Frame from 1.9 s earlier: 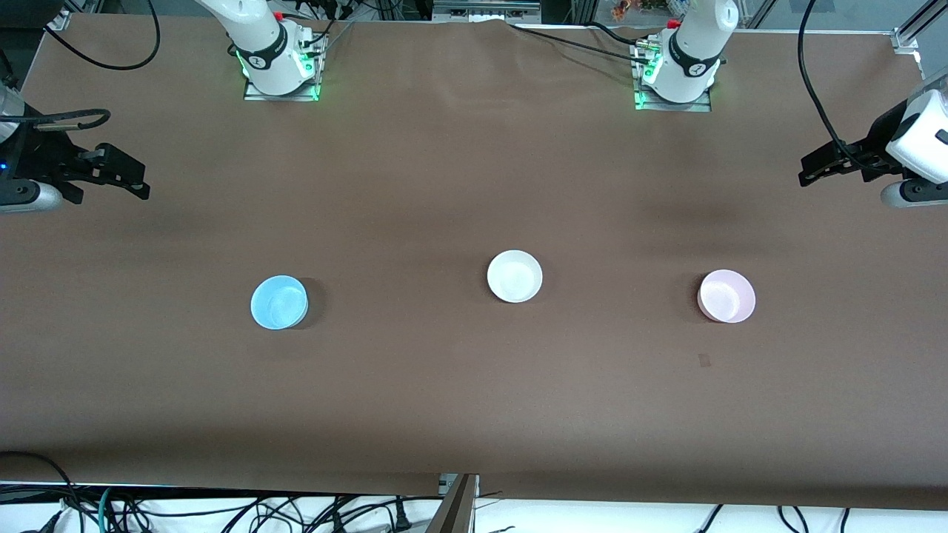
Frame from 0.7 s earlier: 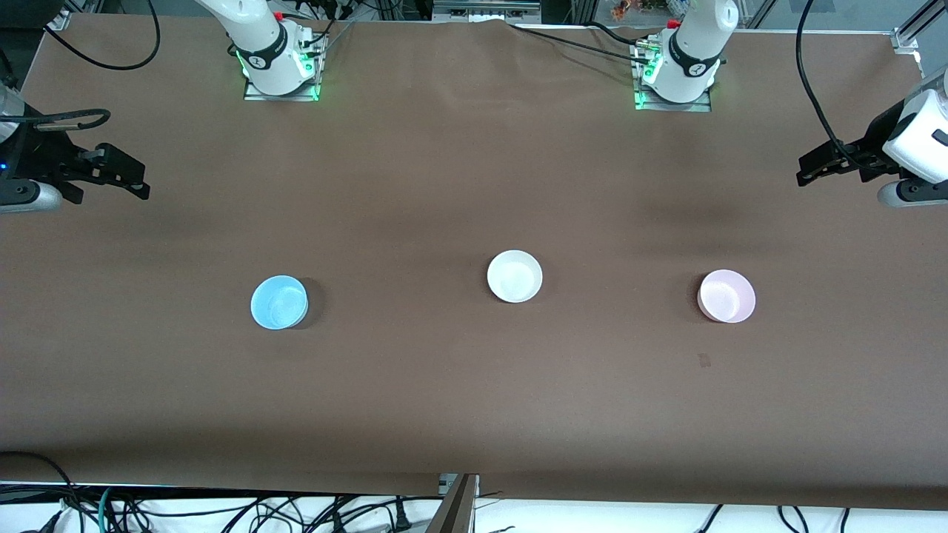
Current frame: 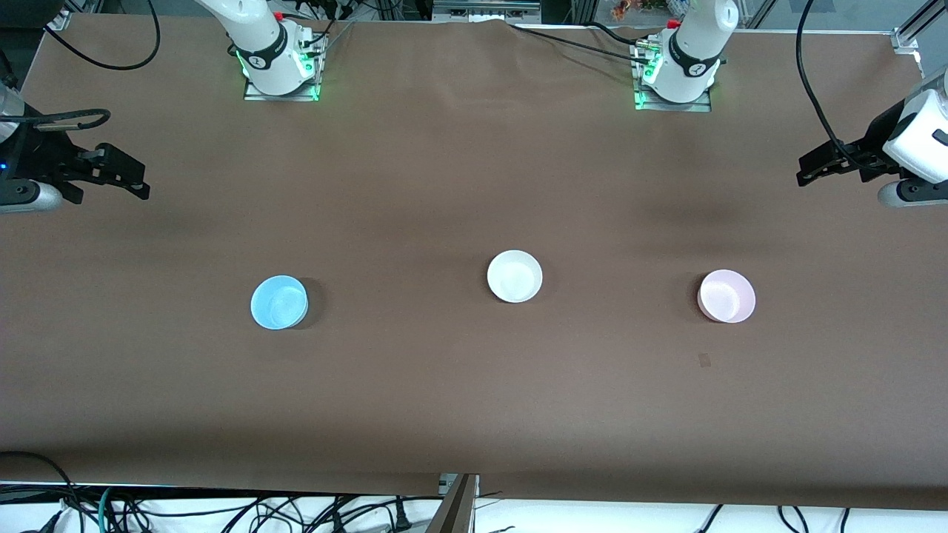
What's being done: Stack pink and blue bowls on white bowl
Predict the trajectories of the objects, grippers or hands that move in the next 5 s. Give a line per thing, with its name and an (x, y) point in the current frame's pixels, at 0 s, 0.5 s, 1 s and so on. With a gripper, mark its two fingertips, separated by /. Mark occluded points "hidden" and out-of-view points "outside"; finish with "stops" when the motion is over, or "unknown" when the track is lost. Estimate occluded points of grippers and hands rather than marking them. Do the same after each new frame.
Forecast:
pink bowl: (726, 296) (726, 296) (726, 296) (726, 296) (726, 296) (726, 296) (726, 296) (726, 294) (726, 286) (714, 286) (636, 275)
robot's left gripper: (800, 181)/(857, 176) (801, 181)/(859, 176) (794, 191)/(850, 187) (781, 231)/(834, 232) (762, 279)/(810, 289) (743, 275)/(778, 287) (747, 291)/(776, 311) (735, 293)/(753, 309) (742, 303)/(743, 304) (729, 307)/(730, 308) (657, 293)/(659, 294)

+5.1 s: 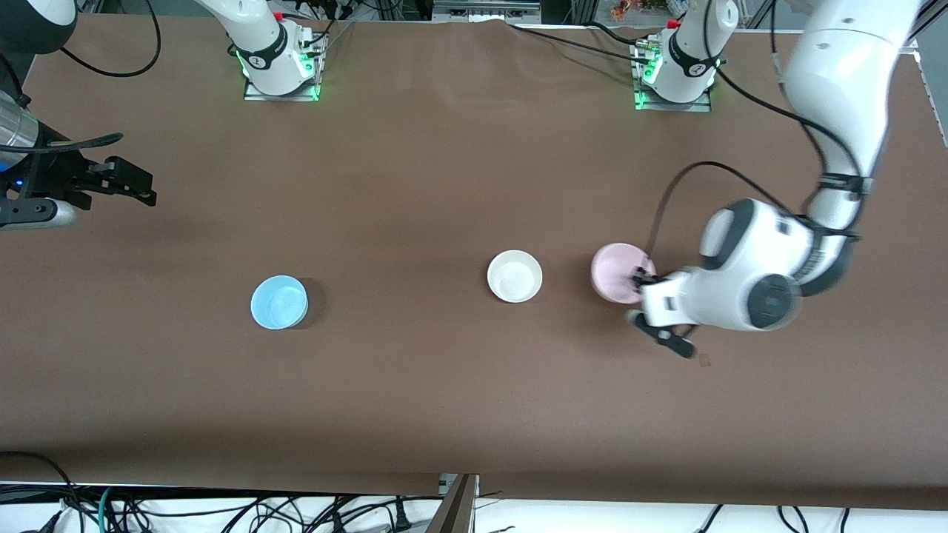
pink bowl: (622, 272) (527, 250) (520, 260) (518, 266) (515, 274) stops
blue bowl: (279, 302) (279, 302) (279, 302) (279, 302) (279, 302) (279, 302) (279, 302) (287, 305) (347, 298) (416, 281) (482, 266)
robot's left gripper: (639, 288)/(640, 289) (549, 262)/(550, 262) (541, 271)/(542, 272) (539, 275)/(540, 276) (536, 280)/(538, 281) (526, 278)/(551, 287) (562, 273)/(604, 286) (667, 274)/(716, 285) (733, 254)/(787, 262) (779, 228)/(839, 232) (789, 191)/(849, 193)
robot's right gripper: (92, 204)/(151, 200) (123, 206)/(177, 203) (149, 217)/(198, 214) (194, 253)/(237, 248) (218, 290)/(258, 285) (224, 307)/(262, 302) (243, 307)/(260, 305) (260, 307)/(262, 307) (320, 294)/(321, 294) (392, 267)/(393, 267) (459, 258)/(460, 259)

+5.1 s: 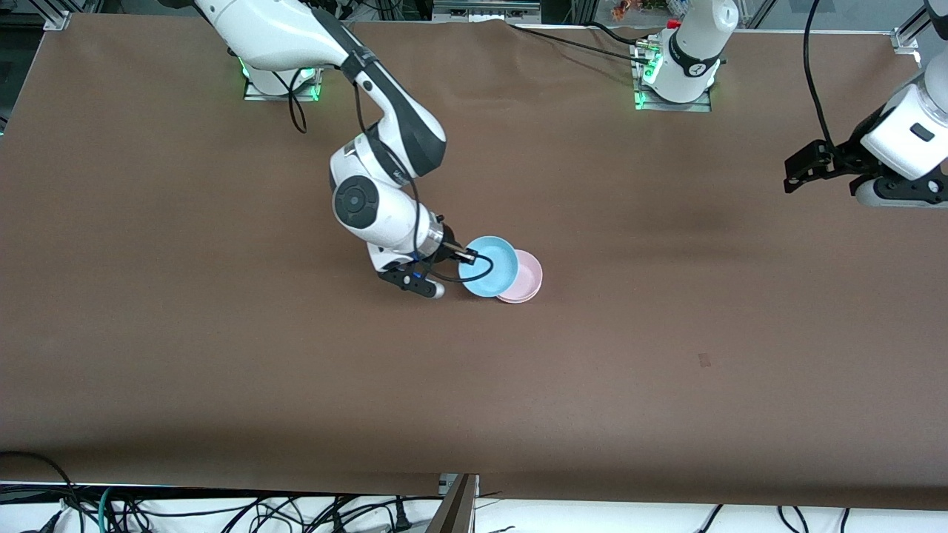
blue bowl: (489, 266) (515, 265) (512, 271) stops
robot's right gripper: (464, 258)/(465, 259) (491, 257)/(492, 258) (489, 264)/(490, 264) (489, 269)/(490, 269) (488, 269)/(489, 269) (482, 268)/(499, 275) (453, 259)/(491, 274) (319, 218)/(369, 225) (231, 195)/(281, 195) (177, 211)/(227, 214) (168, 209)/(219, 209)

